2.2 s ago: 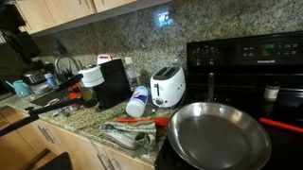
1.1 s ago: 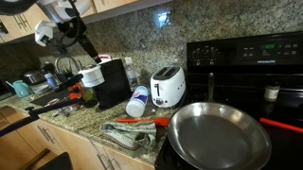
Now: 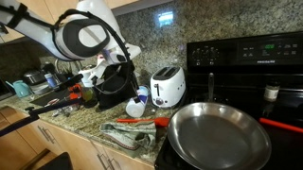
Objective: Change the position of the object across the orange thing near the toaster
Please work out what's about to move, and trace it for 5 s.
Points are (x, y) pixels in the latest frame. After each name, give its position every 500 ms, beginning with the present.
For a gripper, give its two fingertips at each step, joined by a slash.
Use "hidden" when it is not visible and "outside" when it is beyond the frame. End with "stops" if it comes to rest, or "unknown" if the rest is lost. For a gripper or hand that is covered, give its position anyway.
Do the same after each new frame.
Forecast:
gripper: (139, 101)/(138, 89) (139, 103)/(138, 91) (136, 105)/(136, 94) (141, 121)/(143, 109) (133, 131)/(133, 117) (140, 132)/(136, 119) (140, 130)/(134, 119) (125, 120)/(125, 107) (133, 114)/(136, 100) (143, 126)/(146, 112) (142, 127)/(146, 113)

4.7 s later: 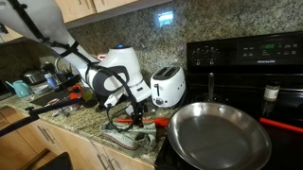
gripper: (142, 127)/(146, 112) (143, 133)/(146, 119) (142, 142)/(145, 127) (141, 133)/(142, 119) (138, 134)/(139, 120) (135, 133)/(135, 120) (137, 131)/(137, 118) (142, 132)/(142, 119) (144, 131)/(144, 124) (144, 125)/(144, 123) (133, 123)/(133, 121)

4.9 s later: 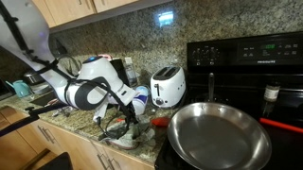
green patterned dish towel: (129, 135) (120, 141) (121, 138) (123, 135) (125, 131) (135, 118) (134, 123) (128, 132) (121, 122) (122, 102) (134, 113)
gripper: (137, 122)/(137, 120) (126, 120)/(125, 118) (126, 112)/(125, 111) (127, 110)/(127, 108) (130, 108)/(129, 106) (132, 97)/(130, 96) (132, 98)/(131, 97) (123, 109)/(122, 108) (114, 104)/(113, 103) (118, 84)/(117, 83) (129, 91)/(127, 91)

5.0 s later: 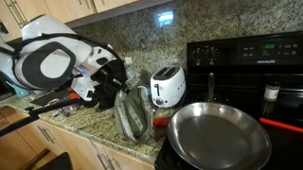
green patterned dish towel: (134, 113) (137, 121) (139, 125) (139, 124) (139, 121) (142, 119) (145, 122) (145, 127) stops
gripper: (129, 91)/(127, 91) (133, 102)/(131, 102) (133, 109)/(132, 108) (133, 108)/(132, 107) (132, 100)/(130, 100) (144, 96)/(143, 95) (150, 104)/(149, 103) (152, 111)/(150, 110) (157, 113)/(151, 110) (158, 111)/(146, 107) (149, 104)/(137, 102)

